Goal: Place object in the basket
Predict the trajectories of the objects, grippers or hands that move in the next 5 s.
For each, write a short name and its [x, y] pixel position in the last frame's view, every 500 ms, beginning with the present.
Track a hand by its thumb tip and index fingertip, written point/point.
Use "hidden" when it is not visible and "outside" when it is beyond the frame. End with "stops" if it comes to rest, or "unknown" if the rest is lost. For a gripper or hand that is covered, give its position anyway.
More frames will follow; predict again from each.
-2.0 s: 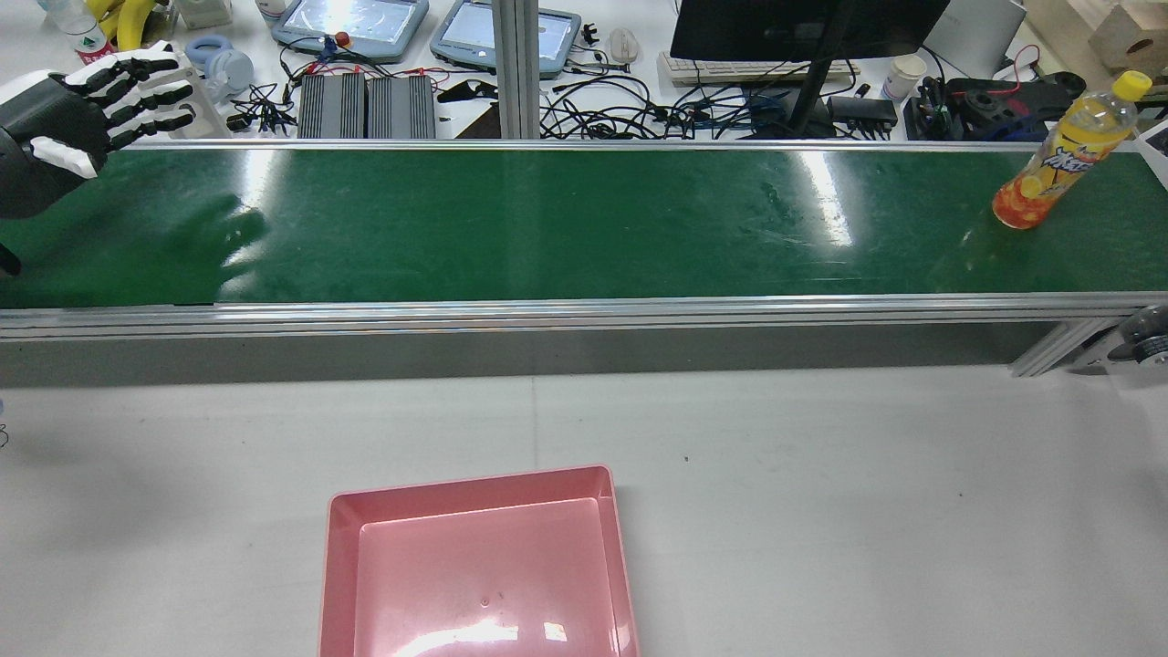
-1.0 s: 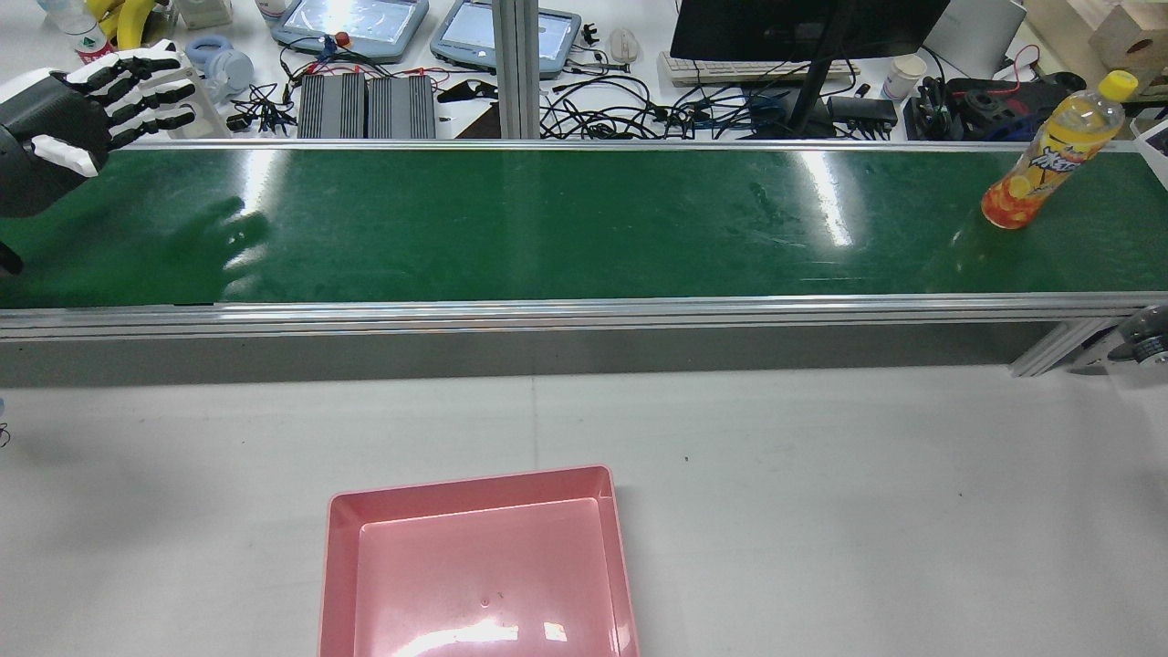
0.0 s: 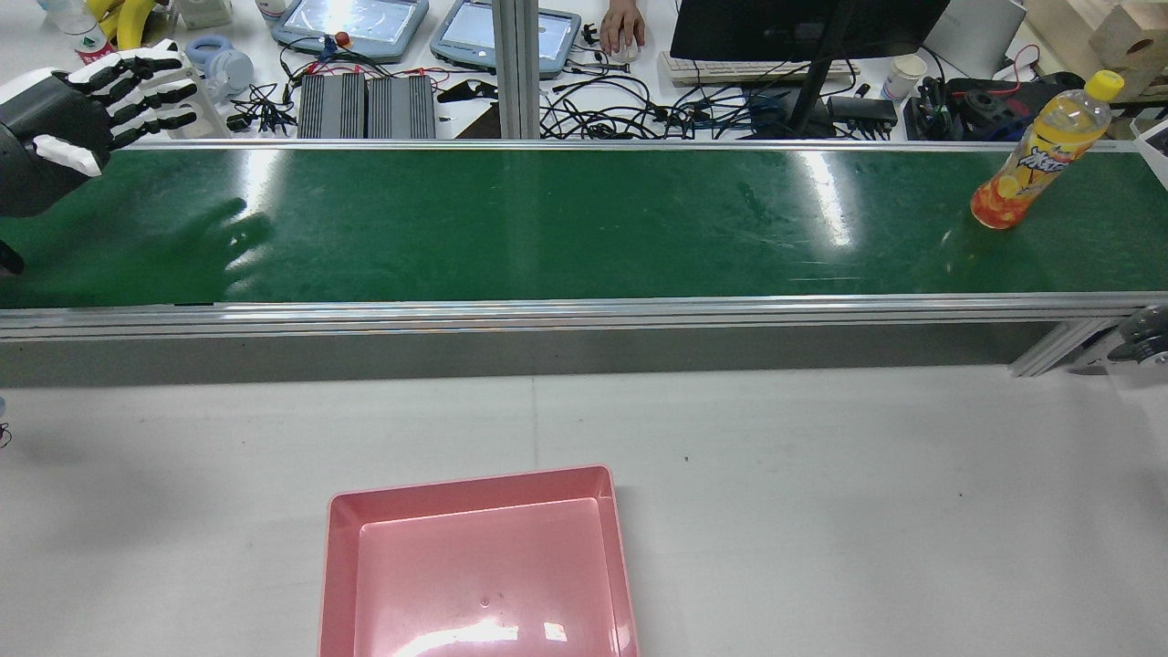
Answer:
orange drink bottle with yellow cap: [1046, 153] [1038, 153] [1033, 153] [1027, 153] [1020, 153] [1015, 153] [1009, 153] [1002, 153] [994, 153] [989, 153] [983, 153]

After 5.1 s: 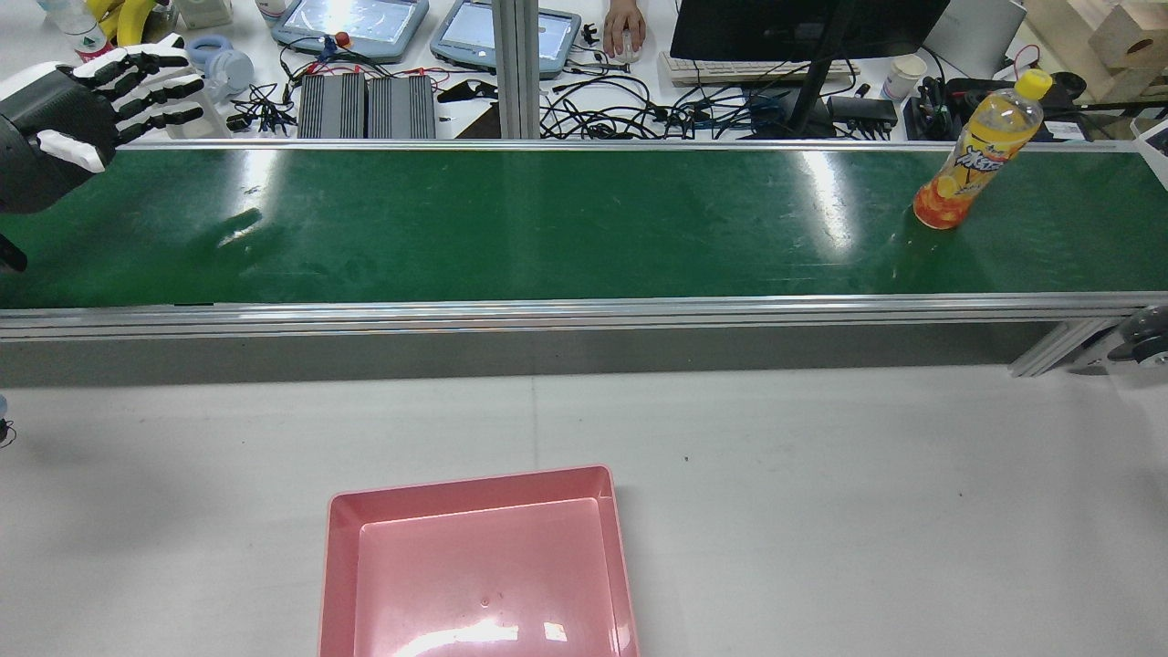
orange drink bottle with yellow cap: [982, 153] [975, 152] [968, 152] [961, 152] [954, 152] [948, 152] [941, 152] [935, 152] [928, 152] [923, 152] [916, 152]

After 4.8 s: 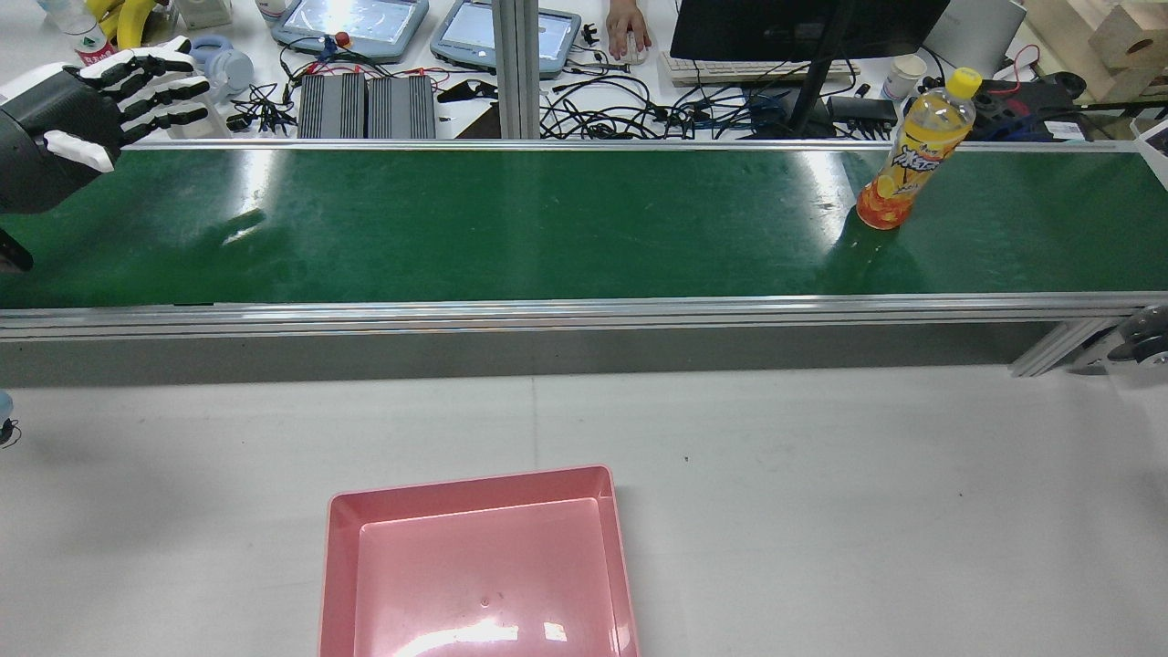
orange drink bottle with yellow cap: [918, 152] [912, 152] [905, 152] [899, 152] [894, 152] [887, 152] [881, 152] [875, 152] [868, 152] [862, 152] [856, 152]
human hand: [650, 44]/[641, 57] [650, 44]/[641, 57] [646, 44]/[639, 55] [645, 42]/[637, 53] [644, 40]/[635, 49] [644, 40]/[635, 49] [644, 40]/[635, 49] [644, 41]/[635, 49] [666, 31]/[657, 38] [687, 24]/[678, 31] [676, 31]/[667, 38]

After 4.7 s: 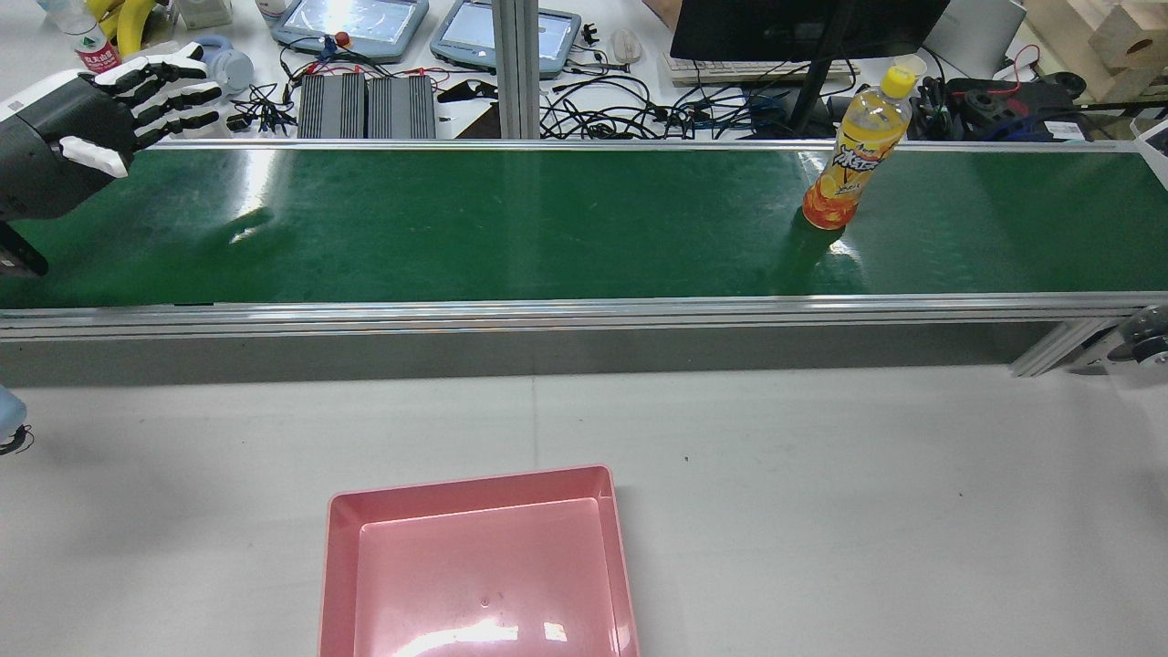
orange drink bottle with yellow cap: [860, 152] [853, 152] [847, 152] [840, 152] [833, 152] [827, 152] [821, 152] [814, 152] [808, 152] [801, 152] [795, 152]
black and white robot hand: [124, 175]/[219, 115] [125, 175]/[219, 115] [126, 175]/[219, 115] [126, 175]/[220, 115] [126, 175]/[221, 115] [126, 175]/[221, 115] [126, 175]/[221, 115] [126, 175]/[221, 115] [126, 175]/[221, 115] [139, 186]/[233, 125] [145, 189]/[238, 129]
human hand: [690, 26]/[681, 33] [666, 35]/[657, 41] [642, 44]/[633, 49] stops

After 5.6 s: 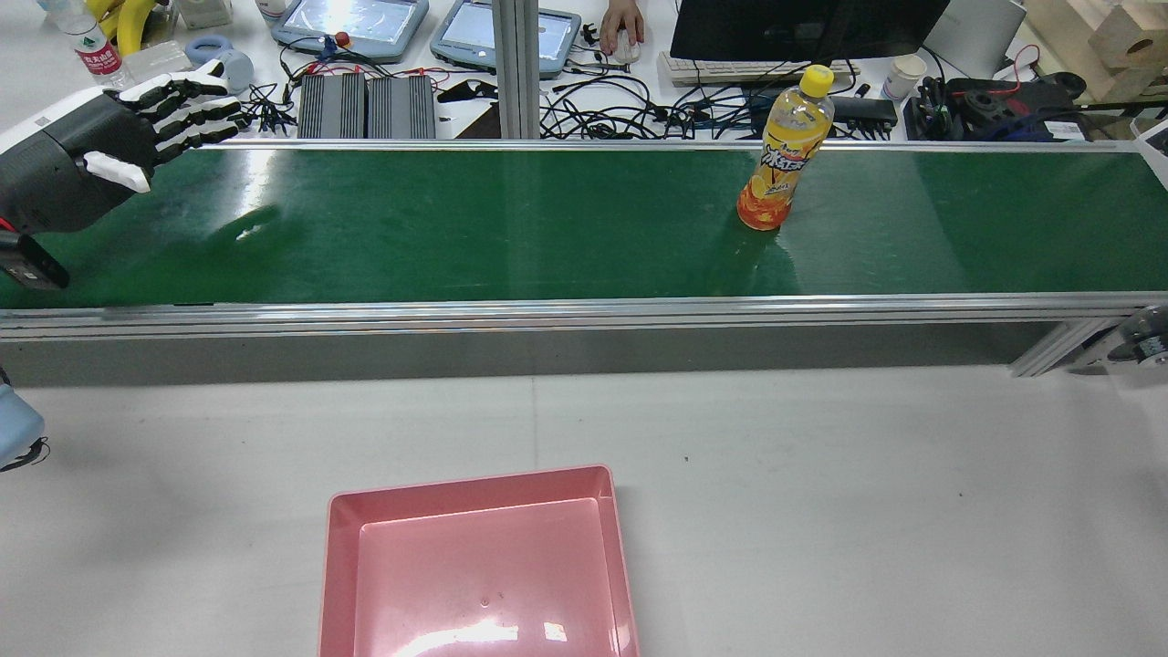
orange drink bottle with yellow cap: [787, 152] [779, 152] [774, 152] [766, 152] [760, 152] [754, 152] [748, 152] [741, 152] [733, 152] [727, 152] [721, 150]

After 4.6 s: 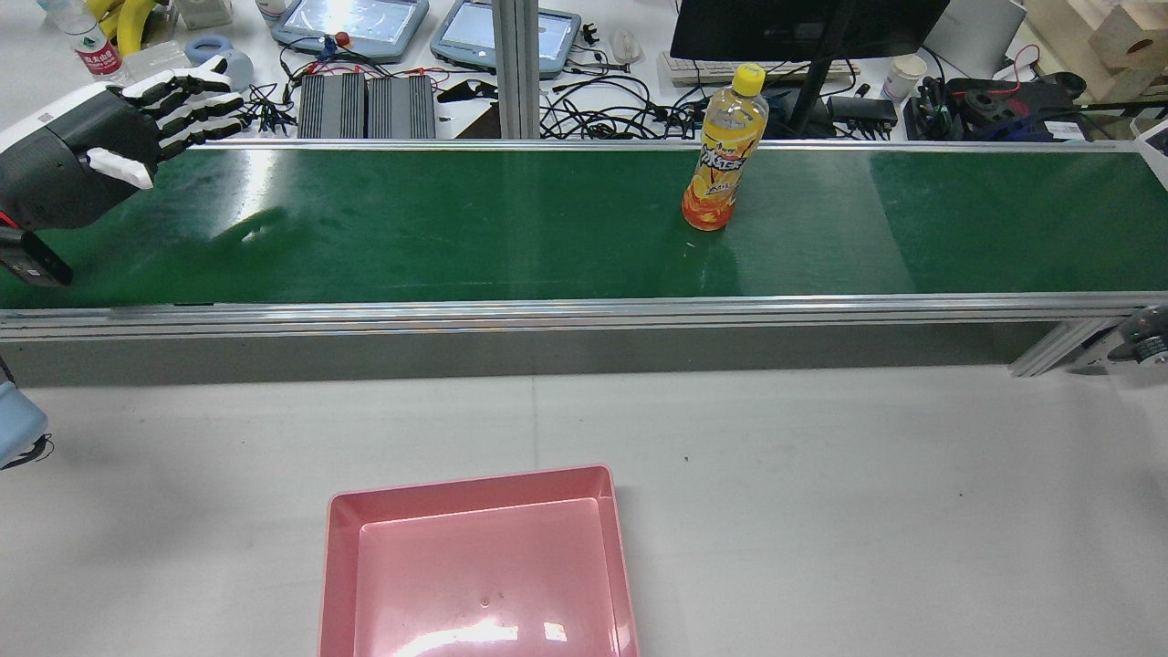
orange drink bottle with yellow cap: [726, 152] [720, 150] [713, 150] [706, 150] [699, 150] [693, 150] [686, 150] [680, 150] [673, 150] [666, 150] [659, 150]
black and white robot hand: [150, 186]/[243, 126] [150, 186]/[243, 126] [150, 185]/[243, 125] [151, 183]/[245, 123] [152, 181]/[246, 120] [155, 181]/[246, 120] [155, 179]/[248, 119] [160, 181]/[253, 121] [167, 183]/[257, 124] [174, 183]/[259, 124] [177, 183]/[261, 124]

